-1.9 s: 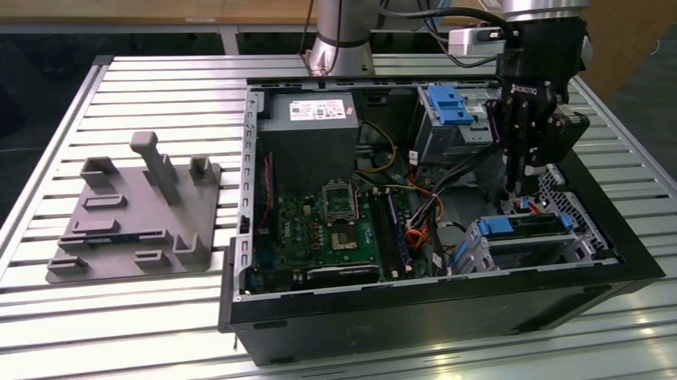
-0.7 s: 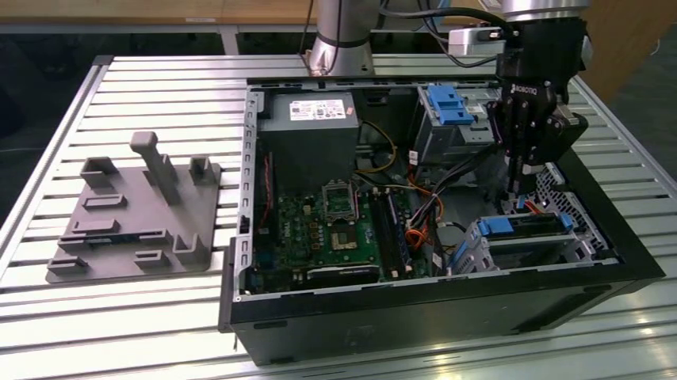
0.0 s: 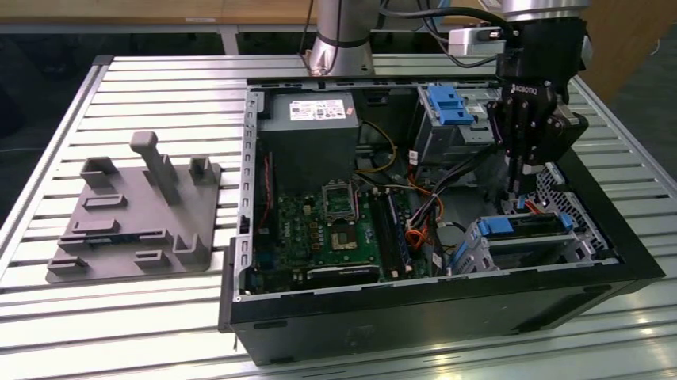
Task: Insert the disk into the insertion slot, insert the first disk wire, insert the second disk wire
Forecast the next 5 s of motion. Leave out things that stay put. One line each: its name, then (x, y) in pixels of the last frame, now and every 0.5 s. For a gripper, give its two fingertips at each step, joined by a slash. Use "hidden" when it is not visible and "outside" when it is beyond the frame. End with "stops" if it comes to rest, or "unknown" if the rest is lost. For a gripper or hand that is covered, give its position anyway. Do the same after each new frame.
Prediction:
blue SATA cable connector: (520, 201) (520, 201) (519, 201) (519, 201) (518, 199) (517, 198) (517, 198) (516, 197) (516, 197) (515, 194) (512, 189)
gripper: (516, 190)/(522, 194) (516, 191)/(522, 194) (515, 191)/(520, 194) (515, 190)/(521, 193) (513, 189)/(518, 192) (512, 188)/(517, 191) (512, 187)/(517, 191) (513, 188)/(518, 192) (513, 187)/(518, 191) (513, 185)/(518, 189) (508, 179)/(512, 184)

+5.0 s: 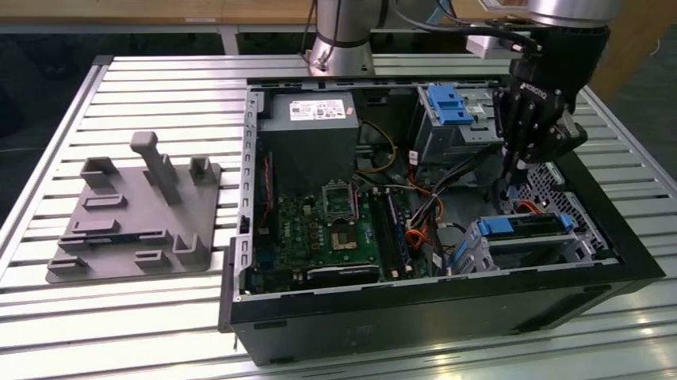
blue SATA cable connector: (512, 189) (511, 185) (509, 183) (510, 185) (513, 190) (515, 193) (516, 196) (517, 197) (518, 198) (520, 198) (523, 198)
gripper: (508, 179)/(512, 184) (505, 175)/(509, 180) (503, 171)/(507, 175) (506, 175)/(510, 180) (509, 180)/(513, 185) (513, 187)/(517, 193) (516, 191)/(520, 197) (517, 193)/(521, 198) (517, 193)/(521, 199) (517, 193)/(522, 199) (517, 191)/(528, 205)

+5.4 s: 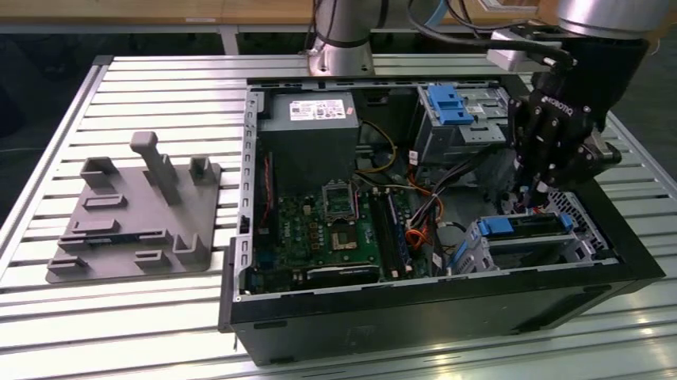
gripper: (519, 193)/(531, 206) (517, 188)/(530, 200) (515, 180)/(528, 190) (520, 183)/(534, 192) (516, 176)/(530, 184) (514, 176)/(527, 182) (515, 180)/(528, 186) stops

